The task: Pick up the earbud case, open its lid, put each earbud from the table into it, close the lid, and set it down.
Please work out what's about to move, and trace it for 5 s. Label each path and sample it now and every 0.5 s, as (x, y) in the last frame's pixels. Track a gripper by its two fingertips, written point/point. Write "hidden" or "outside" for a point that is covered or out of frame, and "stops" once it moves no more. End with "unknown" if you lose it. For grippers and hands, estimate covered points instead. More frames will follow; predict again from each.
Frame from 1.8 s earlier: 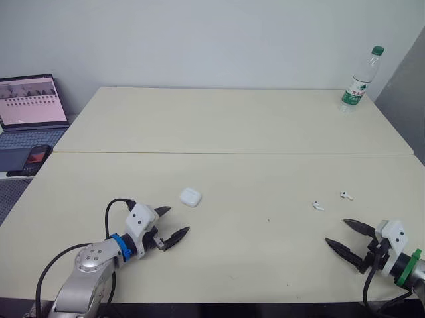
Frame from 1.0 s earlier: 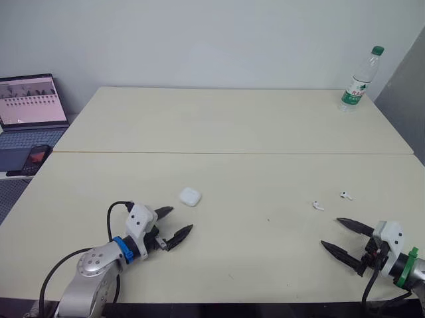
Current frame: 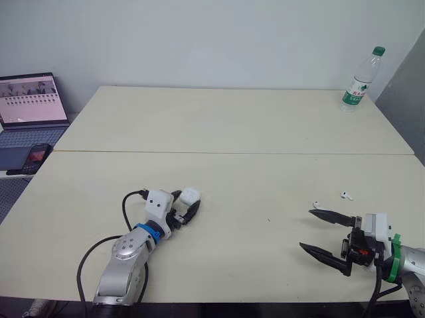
white earbud case: (191, 197) (194, 197) (196, 196) (195, 196) (189, 191) stops
left gripper: (182, 191)/(201, 200) (187, 189)/(199, 195) (191, 187)/(198, 192) (188, 191)/(197, 195) (180, 196)/(197, 205) (171, 192)/(194, 203) (174, 186)/(197, 195) (177, 184)/(194, 190) (175, 185)/(193, 192) (173, 185)/(195, 195) (175, 185)/(196, 195)
right gripper: (299, 242)/(308, 211) (294, 228)/(306, 200) (290, 217)/(304, 192) (289, 216)/(305, 192) (289, 218)/(304, 193) (290, 222)/(304, 196) (290, 226)/(304, 199) stops

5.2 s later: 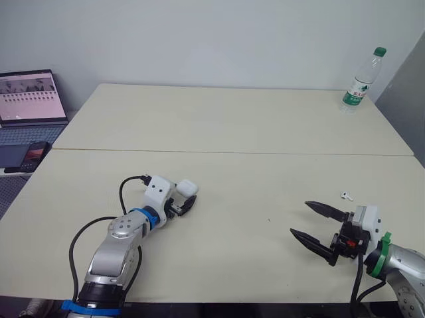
white earbud case: (187, 189) (188, 189) (201, 170) (250, 158) (256, 154) (254, 156) (256, 155) (270, 152) (264, 189) (258, 194) (251, 198)
left gripper: (176, 185)/(197, 195) (178, 185)/(197, 194) (191, 166)/(210, 177) (241, 150)/(257, 168) (247, 148)/(262, 166) (246, 149)/(261, 168) (244, 153)/(259, 171) (240, 168)/(254, 183) (246, 185)/(245, 197) (245, 188)/(246, 201) (244, 190)/(247, 205)
right gripper: (290, 229)/(304, 202) (290, 229)/(305, 203) (286, 213)/(301, 193) (264, 173)/(279, 170) (252, 155)/(260, 154) (254, 159)/(260, 158) (257, 159)/(262, 158) (271, 157)/(276, 156) (268, 197)/(274, 189) (263, 201)/(267, 191) (257, 205)/(261, 194)

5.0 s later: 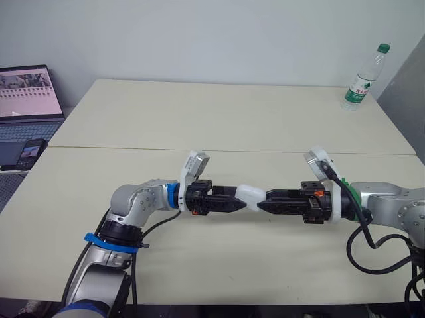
white earbud case: (251, 198) (251, 196) (252, 194) (253, 193) (253, 194) (246, 183) (243, 178) (242, 176) (242, 177) (244, 178) (246, 172)
white earbud: hidden hidden hidden (318, 206) (318, 206) (318, 206) (318, 206) (318, 206) hidden hidden (290, 185)
left gripper: (244, 190)/(247, 205) (245, 192)/(249, 201) (246, 190)/(251, 199) (247, 189)/(252, 199) (248, 193)/(252, 202) (240, 183)/(245, 192) (238, 179)/(244, 188) (238, 177)/(244, 185) (236, 178)/(243, 187) (238, 179)/(245, 188) (241, 172)/(248, 180)
right gripper: (257, 205)/(261, 194) (256, 202)/(261, 190) (253, 195)/(260, 177) (252, 189)/(262, 172) (262, 180)/(273, 164) (297, 195)/(309, 180) (307, 206)/(320, 192) (311, 215)/(323, 200) (309, 209)/(322, 195) (313, 207)/(317, 202) (286, 188)/(290, 182)

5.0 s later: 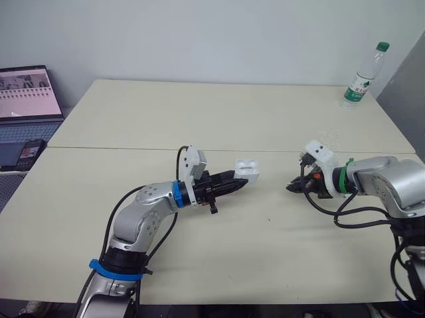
white earbud case: (246, 172) (245, 153) (244, 142) (246, 141) (247, 140) (247, 141) (246, 142) (246, 142) (246, 142) (249, 141) (250, 138)
white earbud: (290, 185) (270, 143) (256, 120) (249, 127) (244, 132) (244, 133) (244, 135) stops
left gripper: (241, 172)/(248, 180) (241, 155)/(248, 162) (241, 144)/(249, 150) (242, 143)/(250, 150) (244, 143)/(252, 150) (243, 144)/(251, 151) (243, 145)/(251, 152) (243, 145)/(251, 152) (243, 145)/(251, 152) (245, 143)/(254, 150) (245, 140)/(254, 146)
right gripper: (286, 188)/(290, 182) (266, 143)/(271, 142) (251, 119)/(257, 120) (245, 126)/(251, 126) (240, 131)/(247, 131) (240, 133)/(247, 132) (240, 134)/(247, 133) (240, 135)/(247, 134) (234, 136)/(247, 133) (235, 130)/(258, 127) (281, 139)/(303, 132)

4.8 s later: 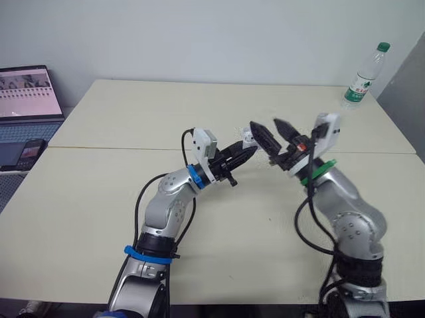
white earbud case: (252, 138) (246, 137) (243, 141) (241, 142) (242, 143) stops
white earbud: (248, 137) (242, 136) (240, 141) (238, 142) (238, 142) (240, 143) stops
white earbud: hidden (346, 195) (346, 195) hidden hidden (347, 230) (348, 231) stops
left gripper: (248, 140)/(258, 146) (240, 140)/(250, 146) (238, 144)/(246, 151) (236, 145)/(245, 152) (236, 145)/(245, 152) (238, 146)/(247, 153) stops
right gripper: (250, 121)/(274, 119) (326, 166)/(348, 153) (344, 202)/(357, 184) (340, 201)/(346, 194) (341, 203)/(345, 198) (347, 235)/(346, 225) (348, 240)/(347, 222) (349, 246)/(347, 219) (350, 242)/(348, 222) (348, 240)/(347, 225) (345, 239)/(342, 227)

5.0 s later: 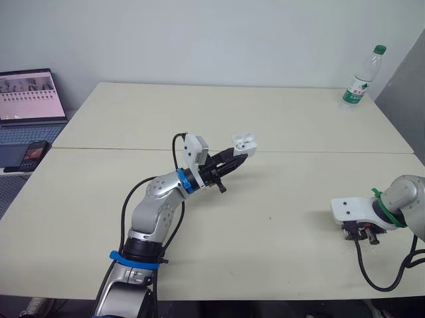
white earbud: (348, 234) (379, 242) (392, 246) (392, 246) (384, 241) (364, 229) (343, 218) (323, 207) (313, 204) (317, 211) (317, 214)
right gripper: (345, 239)/(342, 227) (344, 235)/(343, 228) (358, 240)/(356, 229) (383, 250)/(378, 229) (389, 251)/(382, 226) (366, 237)/(363, 219) (343, 222)/(343, 212) (320, 209)/(323, 203) (309, 206)/(314, 200) (310, 217)/(321, 204) (311, 225)/(325, 201)

